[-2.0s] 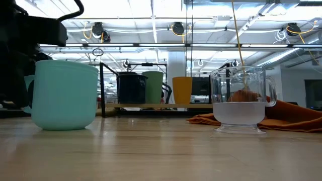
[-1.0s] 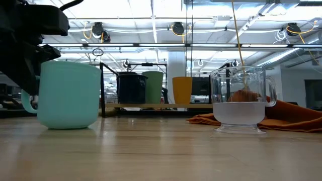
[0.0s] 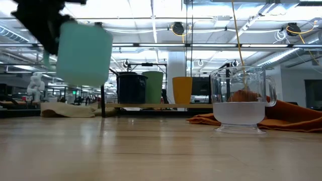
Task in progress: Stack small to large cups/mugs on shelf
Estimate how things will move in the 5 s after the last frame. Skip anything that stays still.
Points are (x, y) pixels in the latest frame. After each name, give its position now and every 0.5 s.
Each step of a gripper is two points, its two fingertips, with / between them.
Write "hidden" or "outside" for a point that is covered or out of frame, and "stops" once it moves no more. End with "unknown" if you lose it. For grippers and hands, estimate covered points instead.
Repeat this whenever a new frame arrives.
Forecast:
mint green mug: (82, 54) (101, 40) (118, 27) (134, 26) (146, 27) (148, 23) (150, 19) (151, 19) stops
robot's left gripper: (57, 56)/(54, 55) (83, 35)/(81, 34) (91, 37)/(89, 36) (113, 36)/(111, 35) (130, 23)/(129, 23) (131, 22)/(129, 22) (129, 23)/(127, 22) (129, 24)/(127, 23) (134, 17)/(133, 17) stops
robot's right gripper: outside outside outside outside outside (174, 2)/(158, 4) (166, 8)/(155, 9) (164, 9)/(157, 12) (162, 9)/(157, 11) (159, 7)/(157, 8) (158, 8)/(158, 8)

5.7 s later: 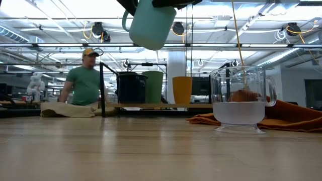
mint green mug: (150, 23) (151, 25) (157, 30) (173, 29) (179, 45) (174, 63) (172, 68) (170, 79) (171, 82) (169, 83) (168, 85)
robot's left gripper: (138, 18)/(135, 17) (137, 17)/(131, 12) outside outside outside outside outside stops
robot's right gripper: (157, 10)/(157, 10) (157, 13)/(157, 13) (162, 18)/(162, 18) (174, 14)/(174, 14) (178, 30)/(178, 30) (174, 49)/(174, 49) (172, 52)/(172, 52) (172, 66)/(172, 66) (172, 67)/(172, 67) (171, 69)/(171, 69) (171, 70)/(171, 70)

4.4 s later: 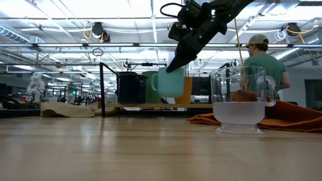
mint green mug: (170, 82) (168, 85) (167, 84) (167, 84) (167, 84) (167, 84) (167, 86) (166, 88) stops
robot's right gripper: (171, 68)/(171, 68) (170, 70)/(170, 70) (170, 70)/(170, 70) (170, 69)/(170, 69) (170, 69)/(170, 69) (170, 69)/(170, 69) (170, 69)/(170, 69) (168, 67)/(168, 68) (167, 57)/(168, 59) outside/(182, 2) outside/(212, 1)

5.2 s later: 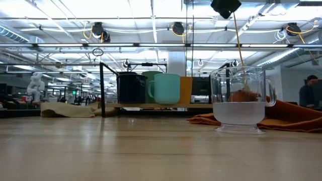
clear footed mug: (240, 99) (240, 99) (240, 99) (240, 99) (240, 99) (240, 99) (235, 84) (225, 64) (205, 41) (203, 53) (201, 58)
robot's right gripper: outside/(216, 13) (230, 44)/(222, 52) (226, 56)/(218, 64) (236, 71)/(227, 79) (231, 81)/(223, 89) (232, 83)/(225, 90) (227, 87)/(227, 87) (210, 58)/(210, 58) (199, 36)/(199, 36) (200, 45)/(200, 45) (199, 49)/(199, 49)

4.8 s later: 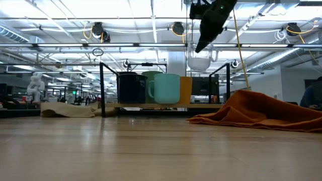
clear footed mug: (201, 57) (202, 58) (200, 59) (199, 72) (200, 80) (202, 85) (203, 89) stops
robot's right gripper: (199, 48)/(199, 48) (200, 49)/(200, 49) (199, 51)/(199, 51) (197, 62)/(197, 62) (199, 68)/(199, 68) (200, 69)/(200, 69) (201, 76)/(201, 76) (200, 76)/(200, 76) (201, 78)/(201, 78) (201, 79)/(201, 80) (199, 77)/(199, 78)

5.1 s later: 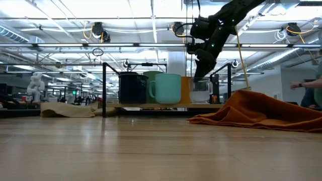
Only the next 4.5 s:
robot's right gripper: (197, 75)/(198, 75) (198, 70)/(199, 70) (193, 19)/(194, 23) outside outside outside outside outside (259, 0)/(252, 8) (263, 26)/(253, 33)

